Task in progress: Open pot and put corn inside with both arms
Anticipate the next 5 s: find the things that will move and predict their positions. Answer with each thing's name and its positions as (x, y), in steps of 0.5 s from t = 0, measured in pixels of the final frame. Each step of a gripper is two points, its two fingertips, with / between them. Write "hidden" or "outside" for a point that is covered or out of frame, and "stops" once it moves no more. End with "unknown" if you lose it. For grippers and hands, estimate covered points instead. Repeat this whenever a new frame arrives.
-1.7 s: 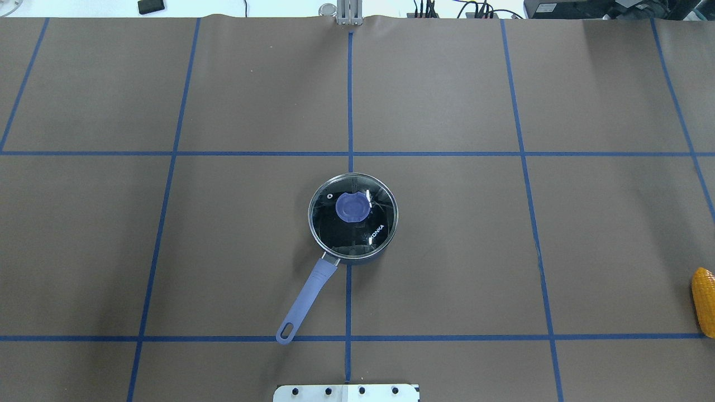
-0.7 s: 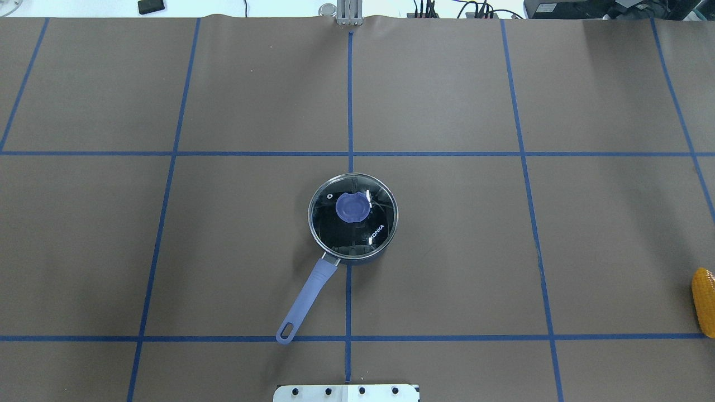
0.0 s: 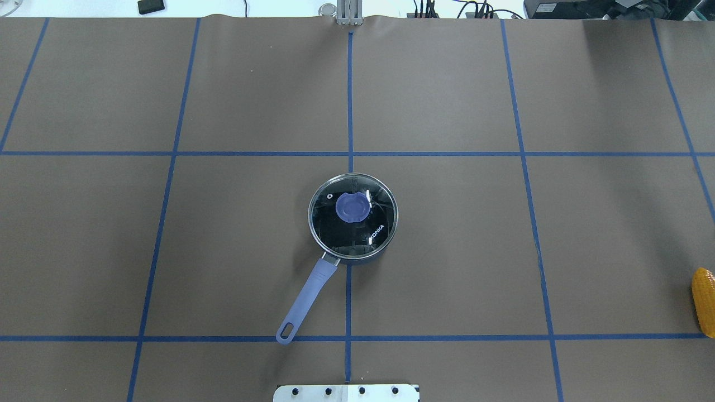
glass lid with blue knob: (353, 216) (353, 216) (353, 216) (353, 216) (353, 216) (353, 216) (353, 215) (350, 213) (290, 186) (169, 166) (79, 187)
robot's left gripper: outside outside (96, 92)/(140, 95) (218, 143)/(266, 142) (304, 183)/(352, 182) (326, 203)/(373, 202) (330, 208)/(372, 207) (334, 205)/(368, 204) (275, 173)/(311, 177) (146, 144)/(179, 157) (47, 174)/(72, 191)
robot's right gripper: outside outside outside outside outside outside (714, 102)/outside (714, 103)/outside (713, 103)/outside (710, 105)/outside (708, 107)/outside

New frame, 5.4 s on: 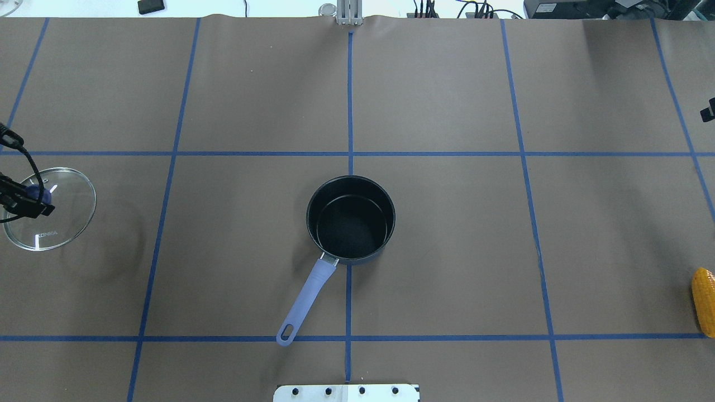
yellow corn cob: (705, 303) (705, 303) (705, 303) (705, 303) (705, 303) (705, 303) (705, 303) (705, 303) (703, 302) (688, 293) (627, 242)
robot's left gripper: (29, 193)/(51, 210) (26, 203)/(46, 220) (27, 203)/(47, 219) (22, 191)/(50, 214) outside outside outside outside outside stops
robot's right gripper: (707, 107)/outside (707, 107)/outside (707, 108)/outside (705, 109)/outside (697, 135)/outside (685, 187)/outside (710, 244)/outside (693, 271)/outside (682, 284)/outside (673, 277)/(690, 275) (612, 221)/(628, 221)

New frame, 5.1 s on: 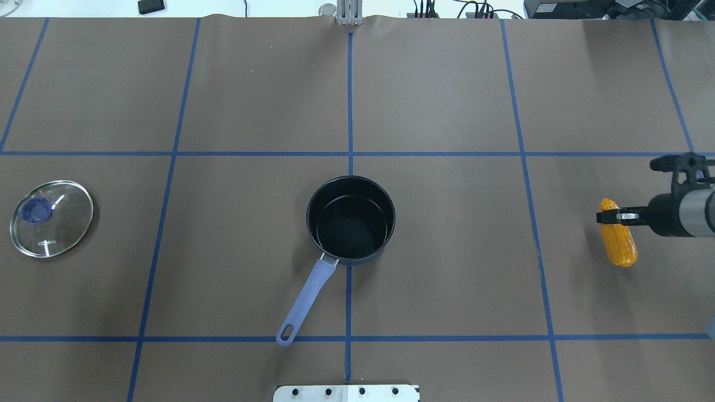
yellow corn cob: (617, 233) (514, 202) (421, 177) (396, 194) (371, 211) (351, 224) stops
robot's right gripper: (598, 210)/(613, 210) (507, 145)/(523, 147) (400, 141)/(418, 144) (343, 171)/(362, 174) (340, 144)/(383, 153) (435, 76)/(479, 78) (595, 75)/(637, 67) (714, 149)/outside outside outside outside

